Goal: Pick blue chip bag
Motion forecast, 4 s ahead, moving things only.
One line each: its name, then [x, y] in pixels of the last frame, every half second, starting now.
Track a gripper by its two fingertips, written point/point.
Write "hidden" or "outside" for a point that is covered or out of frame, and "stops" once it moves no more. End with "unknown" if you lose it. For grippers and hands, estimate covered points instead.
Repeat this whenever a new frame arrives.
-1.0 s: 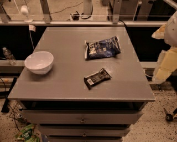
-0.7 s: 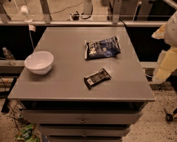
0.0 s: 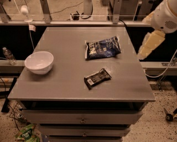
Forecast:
blue chip bag: [103, 49] [103, 49] [103, 49] [103, 49] [103, 49] [103, 49] [105, 48] [107, 47] [110, 43]
robot gripper with yellow fingers: [140, 58]/[143, 21] [131, 51]/[136, 18] [121, 45]/[128, 15] [118, 48]/[125, 22] [114, 51]/[120, 28] [113, 52]/[118, 33] [113, 48]/[116, 40] [116, 44]/[117, 39] [119, 38]/[119, 33]

